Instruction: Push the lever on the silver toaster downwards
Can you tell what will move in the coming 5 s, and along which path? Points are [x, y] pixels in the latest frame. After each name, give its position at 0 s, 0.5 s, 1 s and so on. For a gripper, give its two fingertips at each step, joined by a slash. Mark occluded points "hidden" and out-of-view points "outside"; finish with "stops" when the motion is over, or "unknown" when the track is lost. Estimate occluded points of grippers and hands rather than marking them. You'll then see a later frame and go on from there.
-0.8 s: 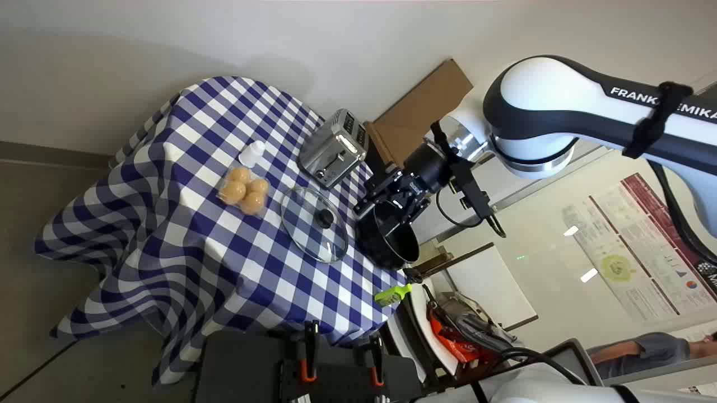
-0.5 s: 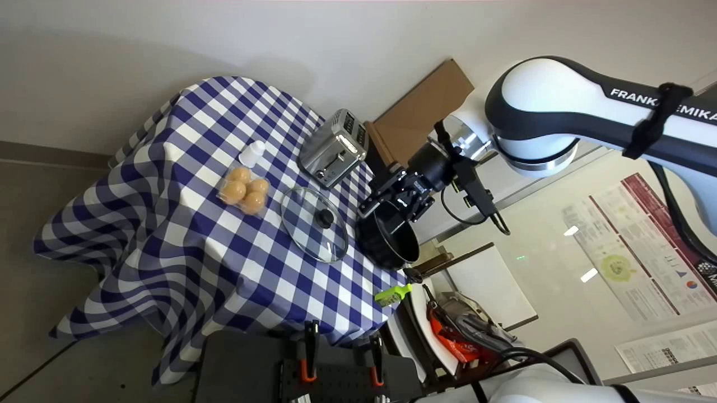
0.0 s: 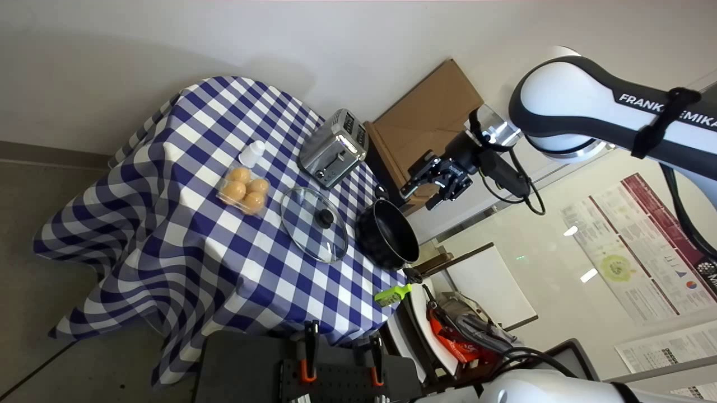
black toaster lever: [341, 156] [341, 156] [341, 156] [341, 156] [340, 156] [335, 160] [330, 165] stops
gripper: [427, 207]/[402, 196] [426, 165]/[416, 161] [385, 146]/[384, 146] [364, 149]/[364, 149] [348, 152]/[348, 152] [329, 159]/[329, 159] [323, 165]/[323, 165] [323, 165]/[322, 165] [323, 165]/[323, 165] [323, 176]/[323, 176] [340, 198]/[340, 198]

